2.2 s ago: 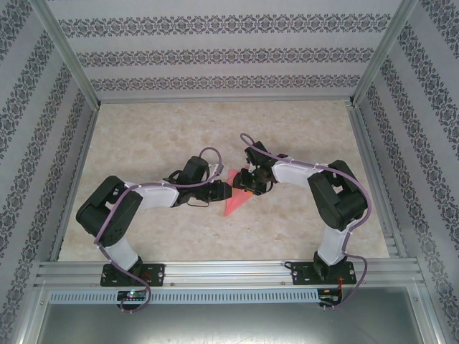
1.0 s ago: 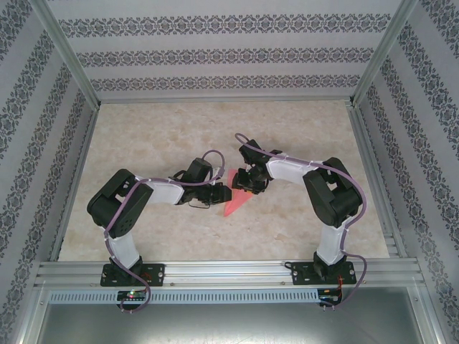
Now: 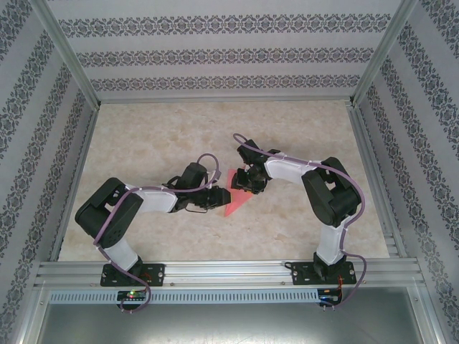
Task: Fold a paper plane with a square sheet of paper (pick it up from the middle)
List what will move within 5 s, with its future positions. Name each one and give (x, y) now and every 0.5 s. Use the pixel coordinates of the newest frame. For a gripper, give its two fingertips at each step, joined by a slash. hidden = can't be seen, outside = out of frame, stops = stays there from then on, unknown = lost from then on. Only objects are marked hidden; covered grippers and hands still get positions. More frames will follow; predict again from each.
robot's right gripper: (236, 190)/(246, 192) (236, 190)/(246, 192) (237, 190)/(247, 193) (237, 190)/(247, 193) (236, 190)/(247, 193) (236, 190)/(247, 193) (236, 191)/(247, 193) (236, 190)/(247, 193) (240, 185)/(250, 188) (234, 191)/(234, 191) (233, 193)/(233, 193)

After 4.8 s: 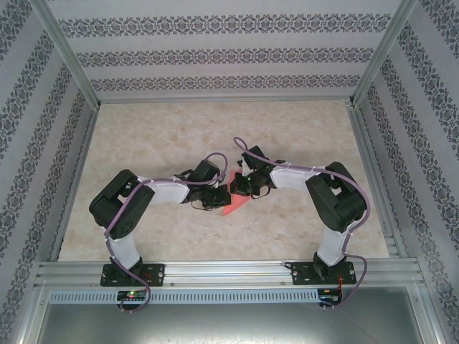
robot's left gripper: (230, 204)/(230, 204) (230, 205)/(230, 204) (230, 204)/(231, 204) (230, 204)/(231, 204) (230, 204)/(231, 204) (230, 204)/(231, 204) (230, 204)/(231, 204) (224, 190)/(227, 190) (228, 205)/(230, 205) stops
robot's right gripper: (232, 192)/(232, 192) (234, 192)/(234, 192) (256, 169)/(256, 169) (239, 182)/(239, 182) (237, 187)/(237, 187) (259, 164)/(259, 164) (236, 183)/(236, 183) (237, 186)/(237, 186) (236, 185)/(236, 185) (235, 185)/(235, 185) (236, 189)/(238, 191)

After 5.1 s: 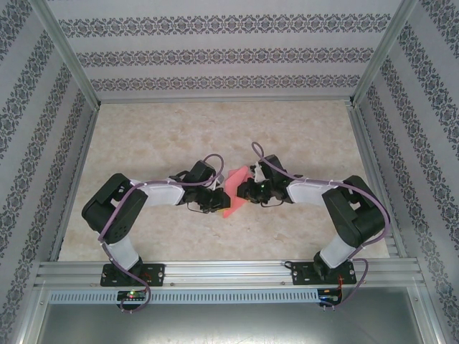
pink folded paper: (235, 189) (236, 189) (236, 190) (236, 191) (236, 191) (236, 191) (236, 191) (238, 191) (238, 190) (236, 189) (233, 180)
robot's left gripper: (228, 208)/(231, 207) (230, 209)/(232, 208) (229, 210)/(232, 209) (229, 209)/(232, 208) (231, 207)/(233, 206) (230, 211)/(231, 211) (227, 217)/(228, 216) (211, 196)/(226, 191) (195, 190)/(215, 182) (194, 191)/(214, 182) (192, 192)/(210, 181)
robot's right gripper: (236, 195)/(239, 196) (238, 201)/(241, 202) (231, 193)/(233, 194) (230, 196)/(231, 196) (231, 197)/(232, 197) (231, 197)/(232, 197) (231, 197)/(232, 197) (233, 179)/(241, 184) (237, 185)/(244, 189) (230, 185)/(235, 188) (228, 180)/(228, 180)

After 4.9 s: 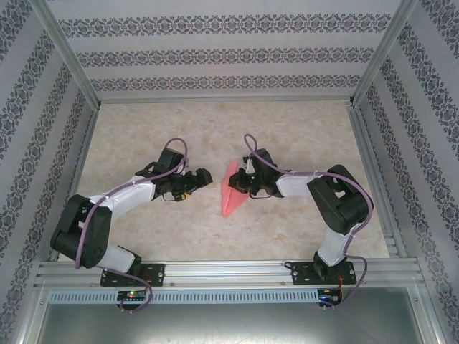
pink folded paper: (234, 188) (227, 148) (220, 143) (218, 147) (217, 151) hidden (194, 176) (193, 175) (202, 177) (210, 179) (210, 179)
robot's left gripper: (192, 192)/(210, 182) (206, 180)/(217, 165) (215, 162)/(218, 149) (214, 157)/(215, 154) (197, 157)/(198, 157) (172, 165)/(172, 165) (197, 172)/(215, 176) (157, 173)/(180, 164) (146, 180)/(167, 166) (156, 182)/(175, 167) (168, 185)/(184, 170)
robot's right gripper: (229, 184)/(229, 184) (224, 145)/(224, 145) (219, 137)/(219, 137) (219, 139)/(219, 142) (237, 140)/(247, 151) (252, 150)/(271, 160) (258, 159)/(278, 169) (202, 174)/(214, 177) (187, 186)/(197, 187) (210, 193)/(220, 191) (211, 184)/(221, 184)

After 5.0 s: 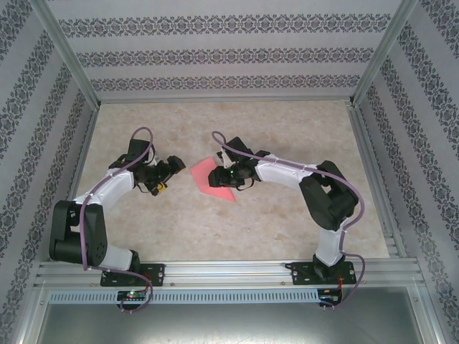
robot's left gripper: (167, 185)/(184, 170) (185, 190)/(197, 178) (200, 186)/(206, 180) (203, 184)/(207, 179) (208, 179)/(212, 175) (211, 177)/(211, 176) (211, 178)/(211, 177) (211, 176)/(211, 176) (211, 177)/(211, 176) (199, 172)/(204, 164) (192, 176)/(198, 168)
robot's right gripper: (211, 184)/(221, 184) (216, 181)/(224, 184) (217, 177)/(224, 182) (218, 177)/(224, 182) (218, 176)/(224, 181) (219, 173)/(229, 179) (225, 179)/(241, 174) (216, 194)/(226, 182) (218, 187)/(224, 179) (221, 185)/(221, 185) (219, 183)/(219, 183)

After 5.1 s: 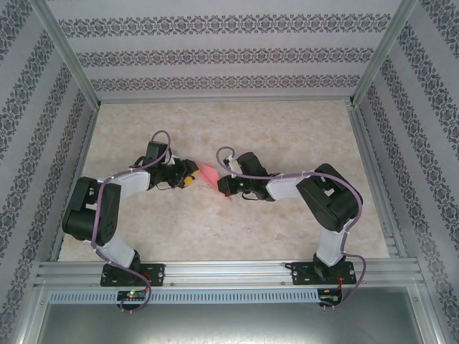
robot's left gripper: (195, 178)/(200, 171) (203, 177)/(206, 173) (206, 180)/(209, 177) (207, 181)/(209, 178) (207, 181)/(209, 178) (207, 181)/(209, 178) (207, 181)/(209, 178) (207, 181)/(209, 178) (207, 173)/(209, 170) (209, 178)/(211, 175) (211, 181)/(213, 179)
robot's right gripper: (217, 185)/(217, 185) (213, 187)/(213, 187) (212, 188)/(212, 188) (211, 188)/(212, 188) (212, 190)/(216, 191) (213, 196)/(218, 194) (212, 194)/(217, 192) (215, 194)/(215, 194) stops

